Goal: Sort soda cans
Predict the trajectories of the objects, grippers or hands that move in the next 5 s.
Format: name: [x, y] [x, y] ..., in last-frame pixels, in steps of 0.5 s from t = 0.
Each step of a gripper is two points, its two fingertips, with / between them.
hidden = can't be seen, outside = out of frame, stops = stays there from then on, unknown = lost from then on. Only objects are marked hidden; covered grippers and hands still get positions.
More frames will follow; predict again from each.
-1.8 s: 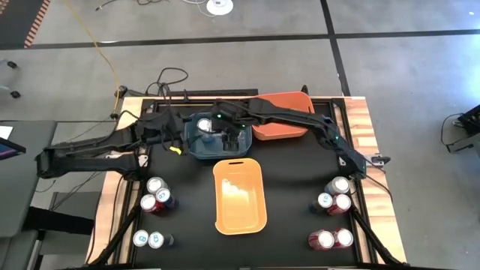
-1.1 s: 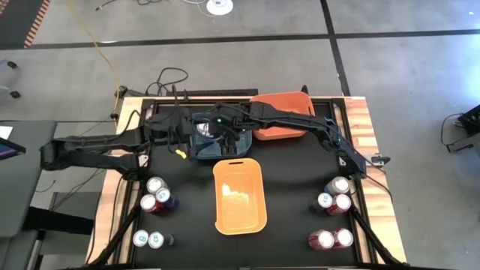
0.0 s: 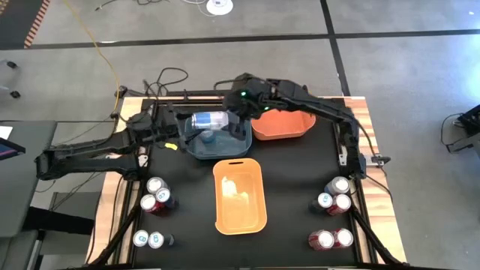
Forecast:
blue and silver can: [210, 121] [201, 123] [195, 124] [194, 124] [195, 123] [195, 120] [196, 118] [197, 116] [202, 114] [221, 112] [229, 125]
left gripper: [203, 131]/[193, 114] [194, 133]/[185, 116] [188, 133]/[180, 117] [188, 133]/[180, 116] [188, 131]/[180, 115] [188, 129]/[180, 112] [188, 127]/[180, 110] stops
right gripper: [220, 128]/[219, 112] [208, 129]/[209, 112] [201, 129]/[203, 112] [202, 129]/[203, 112] [202, 127]/[202, 111] [203, 125]/[202, 109] [203, 122]/[202, 106] [203, 123]/[205, 106] [209, 122]/[208, 105] [227, 119]/[224, 102] [229, 132]/[229, 116]

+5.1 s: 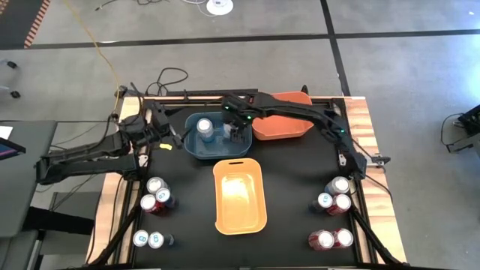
left gripper: [191, 128]/[184, 108] [193, 127]/[188, 106] [193, 126]/[187, 104] [192, 125]/[185, 104] [190, 125]/[182, 104] [188, 137]/[180, 120] [180, 156]/[174, 139] [165, 168]/[165, 151] [157, 177]/[162, 161] [155, 186]/[165, 173] [154, 190]/[167, 176]

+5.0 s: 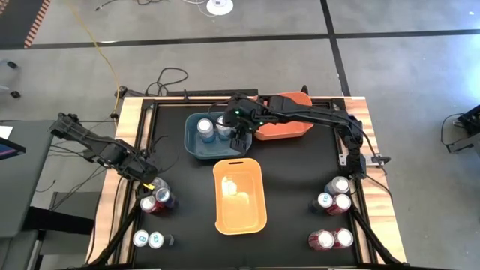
blue and silver can: [159, 187] [159, 187] [159, 186] [160, 186] [161, 186] [161, 188] [161, 188] [161, 184] [165, 173] [183, 153] [201, 141]
left gripper: [154, 190]/[167, 176] [153, 191]/[167, 178] [153, 191]/[167, 178] [153, 191]/[167, 178] [153, 192]/[168, 179] [153, 195]/[169, 183] [153, 194]/[167, 183] [153, 189]/[166, 178] [159, 177]/[168, 164] [178, 158]/[183, 144] [199, 147]/[201, 132]
right gripper: [231, 139]/[232, 118] [231, 139]/[232, 118] [229, 141]/[230, 120] [228, 145]/[228, 125] [228, 155]/[228, 136] [230, 159]/[229, 139] [230, 159]/[229, 140] [227, 155]/[228, 135] [234, 143]/[236, 124] [251, 133]/[255, 114] [265, 131]/[270, 113]

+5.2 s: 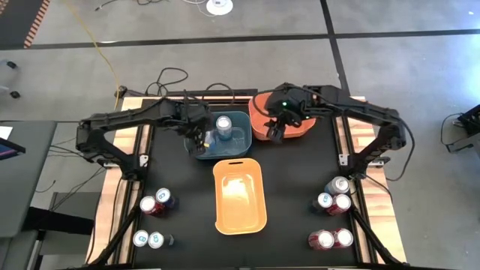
left gripper: [206, 146]/[208, 130] [204, 151]/[206, 135] [204, 152]/[207, 134] [204, 153]/[207, 133] [199, 150]/[201, 131] stops
right gripper: [269, 132]/[274, 113] [274, 127]/[279, 109] [273, 128]/[278, 109] [271, 129]/[277, 110] [291, 147]/[291, 129] [314, 173]/[308, 155] [332, 192]/[321, 174] [340, 198]/[327, 181] [340, 197]/[328, 181] [339, 192]/[330, 179] [335, 188]/[326, 175]

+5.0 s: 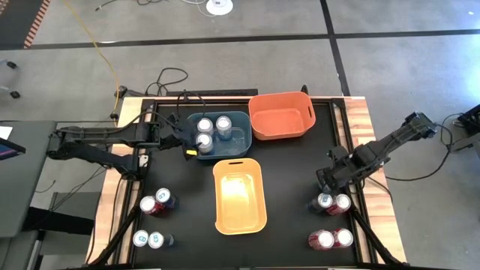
blue and silver can: [331, 182] [299, 158] [246, 133] [227, 135] [224, 142] stops
left gripper: [199, 149]/[201, 130] [195, 149]/[196, 130] [189, 149]/[191, 130] [187, 151]/[188, 133] [187, 151]/[189, 133] [187, 151]/[189, 133] [187, 151]/[189, 133] [182, 152]/[180, 136] [179, 154]/[169, 140] [180, 155]/[173, 141] [183, 158]/[178, 147]
right gripper: [335, 188]/[326, 175] [301, 164]/[297, 150] [247, 139]/[247, 124] [226, 141]/[228, 126] [223, 148]/[224, 133] [222, 149]/[224, 133] [223, 151]/[224, 131] [239, 140]/[239, 120] [250, 135]/[253, 116] [264, 135]/[266, 117] [283, 144]/[281, 127]

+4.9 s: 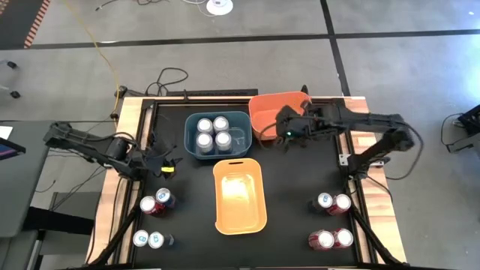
blue and silver can: [206, 130] [206, 130] [207, 129] [210, 121] [212, 117] [212, 117] [212, 117] [216, 118] [220, 121] [221, 121] [226, 121]
blue and silver can: [222, 128] [222, 128] [222, 127] [225, 124] [227, 121] [227, 121] [227, 121] [230, 124] [232, 130] stops
blue and silver can: [206, 145] [206, 145] [206, 143] [205, 135] [205, 130] [205, 130] [205, 130] [208, 130] [210, 130] [210, 130] [213, 128]
left gripper: [182, 158]/[176, 146] [187, 156]/[183, 148] [191, 151]/[189, 148] [189, 141]/[187, 137] [187, 132]/[185, 128] [186, 131]/[182, 124] [185, 130]/[179, 121] [185, 130]/[179, 120] [188, 134]/[181, 124] [191, 137]/[187, 128] [199, 130]/[195, 122]
right gripper: [283, 143]/[281, 125] [284, 148]/[282, 133] [284, 153]/[282, 140] [278, 154]/[276, 143] [262, 148]/[260, 137] [253, 145]/[253, 136] [245, 142]/[246, 134] [245, 144]/[246, 138] [239, 159]/[240, 153] [252, 146]/[252, 138] [270, 142]/[270, 132]

